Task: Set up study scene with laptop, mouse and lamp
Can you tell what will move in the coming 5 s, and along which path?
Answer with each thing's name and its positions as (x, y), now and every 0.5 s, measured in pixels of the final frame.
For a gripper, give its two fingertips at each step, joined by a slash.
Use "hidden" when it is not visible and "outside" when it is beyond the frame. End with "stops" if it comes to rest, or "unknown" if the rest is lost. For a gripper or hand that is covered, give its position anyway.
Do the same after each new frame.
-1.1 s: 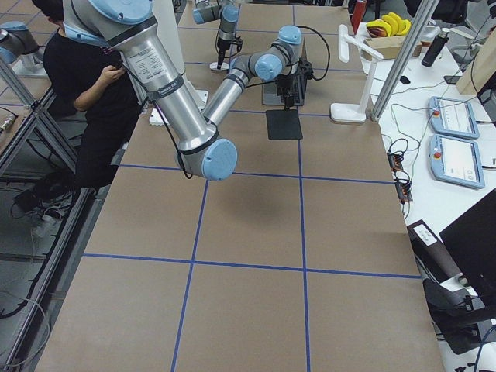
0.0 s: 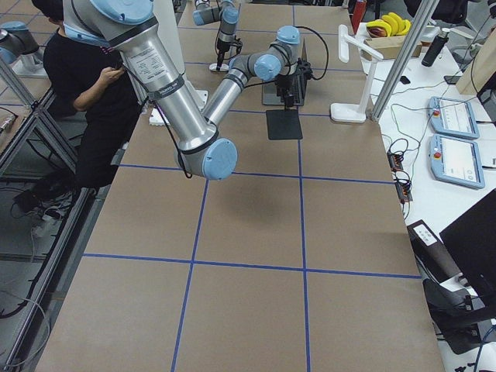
white computer mouse: (219, 67) (222, 66) (224, 66) (226, 65) hidden hidden hidden hidden hidden (281, 104) (283, 107)
robot's left gripper: (217, 63)/(216, 69) (217, 62)/(216, 67) (220, 61)/(219, 66) (232, 63)/(230, 68) (246, 61)/(243, 67) (257, 71)/(254, 77) (264, 82)/(260, 89) (269, 92)/(267, 99) (275, 98)/(273, 105) (280, 100)/(279, 107) (283, 103)/(282, 110)
robot's right gripper: (279, 97)/(286, 110) (278, 98)/(285, 111) (278, 100)/(285, 114) (278, 103)/(284, 117) (278, 106)/(285, 120) (279, 109)/(286, 123) (279, 113)/(286, 127) (280, 115)/(286, 129) stops

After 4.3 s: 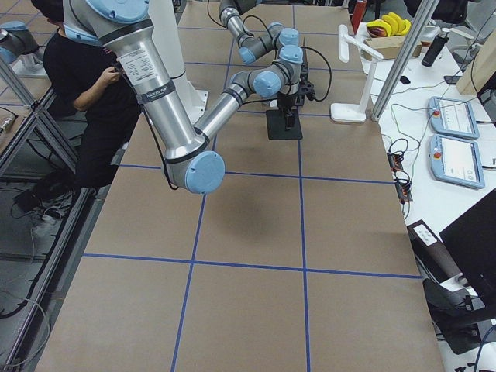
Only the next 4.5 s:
white computer mouse: (281, 103) (282, 106) (284, 109) (285, 111) (286, 114) stops
robot's left gripper: (279, 99)/(278, 106) (282, 102)/(281, 109) (284, 103)/(282, 110) (284, 104)/(283, 111) (285, 103)/(283, 112) (282, 98)/(280, 107) (270, 75)/(266, 84) (277, 44)/(270, 52) (289, 17)/(282, 24) outside/(291, 5)
robot's right gripper: (281, 116)/(287, 130) (281, 116)/(286, 131) (280, 117)/(286, 131) (280, 117)/(286, 131) (281, 117)/(286, 131) (282, 117)/(288, 131) (288, 118)/(293, 133) (304, 138)/(308, 156) (303, 168)/(308, 189) (293, 192)/(295, 215)

